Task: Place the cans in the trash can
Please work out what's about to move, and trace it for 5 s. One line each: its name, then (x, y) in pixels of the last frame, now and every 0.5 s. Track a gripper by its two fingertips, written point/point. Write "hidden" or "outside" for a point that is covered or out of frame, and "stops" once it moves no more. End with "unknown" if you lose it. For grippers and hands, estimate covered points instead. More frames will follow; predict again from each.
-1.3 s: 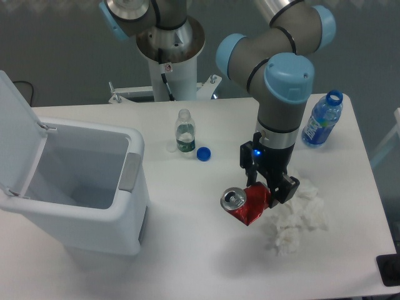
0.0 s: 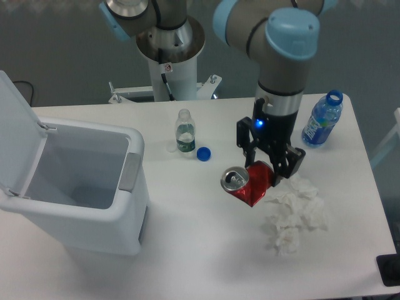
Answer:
crushed red can: (248, 182) (217, 168) (182, 151) (139, 141) (105, 144) (83, 154) (71, 163) (65, 167) (84, 189) (99, 204) (111, 202)
gripper: (274, 184)/(250, 167) (249, 164)/(220, 151) (211, 150)/(181, 138) (171, 139)/(141, 128) (133, 144)/(105, 130) (117, 154)/(89, 139) (101, 166)/(76, 149) (98, 167)/(72, 150) (98, 167)/(72, 150) (99, 166)/(71, 147) (154, 163)/(115, 146)

